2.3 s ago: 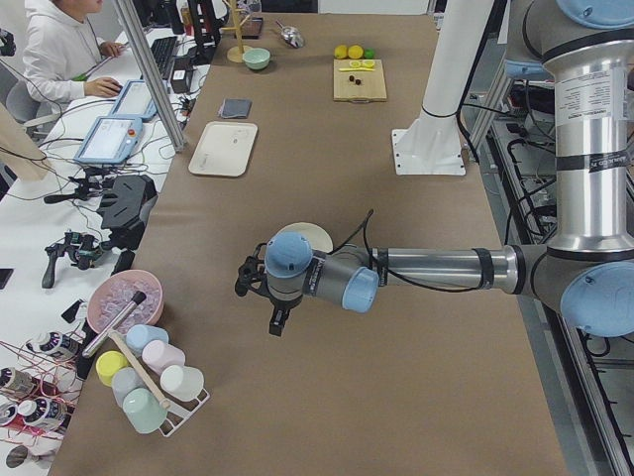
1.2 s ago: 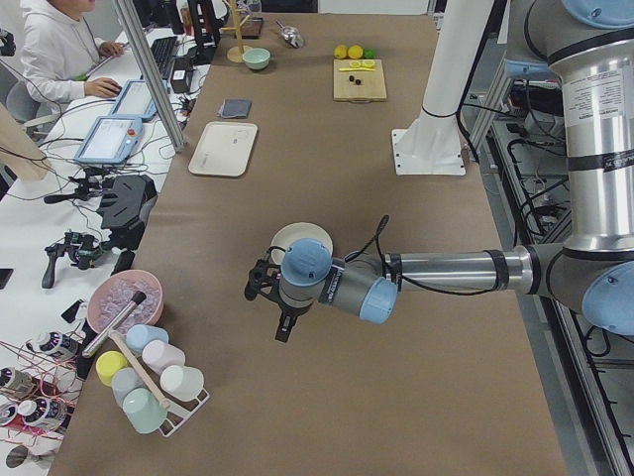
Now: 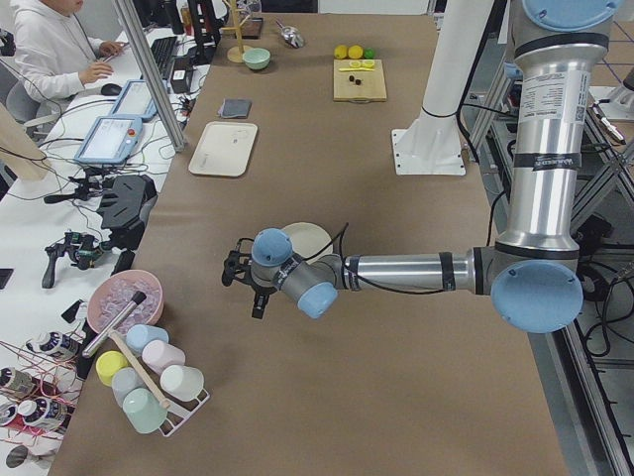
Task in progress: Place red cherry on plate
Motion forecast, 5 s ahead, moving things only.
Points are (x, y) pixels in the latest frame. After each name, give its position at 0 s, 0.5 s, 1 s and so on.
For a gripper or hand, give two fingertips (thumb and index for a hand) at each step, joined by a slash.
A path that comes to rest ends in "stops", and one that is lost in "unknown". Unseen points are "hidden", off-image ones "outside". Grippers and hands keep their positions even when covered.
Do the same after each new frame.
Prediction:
cream round plate: (302, 247) (302, 247) (302, 247) (302, 247) (302, 247) (302, 247) (304, 246) (305, 245) (307, 244) (298, 217) (300, 189)
hand on the left: (105, 68)/(113, 68) (119, 66)/(129, 68) (112, 81)/(122, 86) stops
robot's left gripper: (259, 312)/(267, 283) (267, 296)/(273, 268) (273, 289)/(277, 262) (278, 283)/(282, 257) (282, 283)/(287, 257) (287, 283)/(291, 257) (289, 281)/(293, 260) (294, 277)/(295, 274) (297, 272)/(297, 271) (290, 247)/(291, 245) (274, 190)/(274, 188)

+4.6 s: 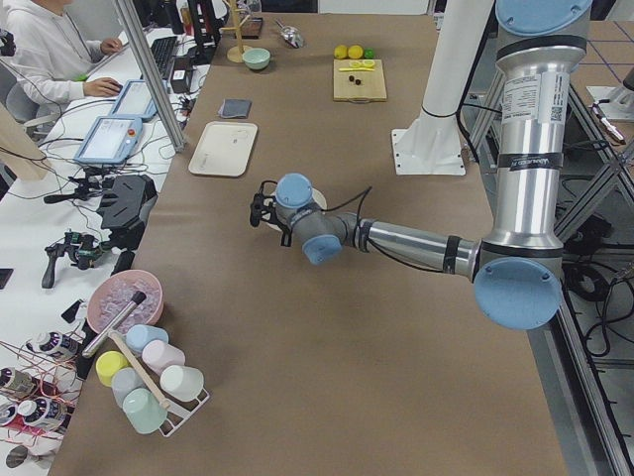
cream round plate: (295, 209) (301, 182) (308, 154) (314, 130) (321, 135) (327, 140) stops
robot's left gripper: (287, 233)/(287, 232) (273, 178)/(273, 176) (293, 150)/(293, 149) (317, 147)/(317, 146) (328, 152)/(328, 152) (326, 157)/(326, 156) (323, 161)/(324, 154) (307, 163)/(310, 143) (273, 195)/(280, 172) (258, 272)/(268, 242) (281, 312)/(290, 278)

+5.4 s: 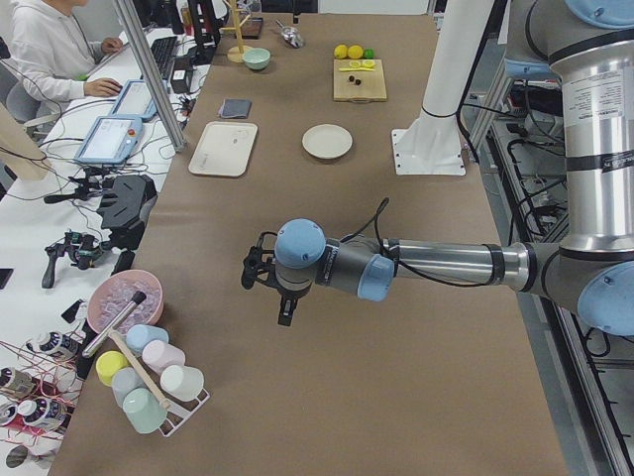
hand on the right: (113, 50)/(122, 48) (113, 50)/(122, 48) (112, 49)/(121, 46) (109, 45)/(117, 42) (97, 36)/(101, 31) (85, 28)/(85, 21) (76, 22)/(72, 13) stops
robot's left gripper: (286, 317)/(294, 283) (288, 316)/(295, 282) (282, 305)/(288, 270) (277, 295)/(283, 262) stops
robot's right gripper: (298, 25)/(295, 15) (314, 41)/(313, 32) (333, 41)/(334, 30) (341, 40)/(343, 29) (346, 63)/(348, 52) (350, 80)/(353, 69) (353, 87)/(355, 77) (353, 88)/(356, 79) (354, 88)/(355, 84) (354, 86)/(355, 84) (350, 77)/(351, 76)

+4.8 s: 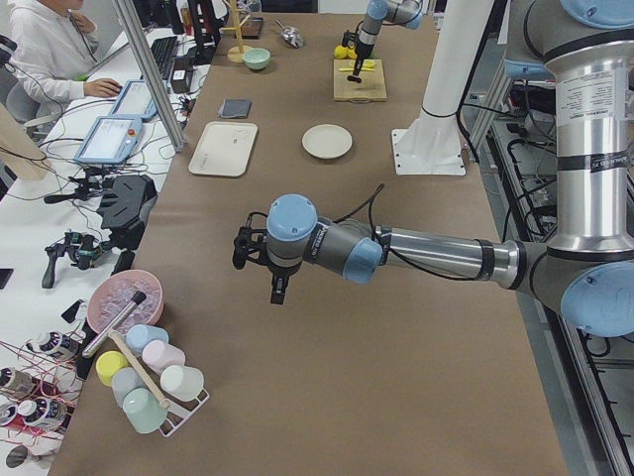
dark red cherry pair: (354, 78) (341, 71) (330, 74) (325, 106) (319, 138) stops
hand on the right: (77, 21)/(73, 13) (81, 24)/(77, 16) (84, 26)/(79, 18) (83, 25)/(78, 16) (82, 23)/(77, 15) (82, 23)/(77, 15) (82, 23)/(77, 15) (80, 22)/(75, 14) (78, 22)/(73, 14) (85, 25)/(84, 20) (98, 31)/(104, 29)
robot's left gripper: (277, 297)/(283, 263) (279, 299)/(285, 265) (280, 302)/(285, 268) (281, 305)/(286, 271) (283, 309)/(287, 275) (283, 312)/(287, 278) (284, 313)/(288, 279) (283, 315)/(287, 280) (281, 316)/(285, 282) (279, 315)/(284, 281) (278, 322)/(283, 290)
robot's right gripper: (354, 83)/(354, 82) (343, 69)/(343, 67) (328, 77)/(329, 75) (320, 113)/(321, 111) (318, 143)/(319, 141) (321, 146)/(321, 144) (323, 142)/(324, 137) (324, 130)/(327, 116) (318, 94)/(319, 80) (307, 64)/(306, 51) (313, 30)/(310, 19)

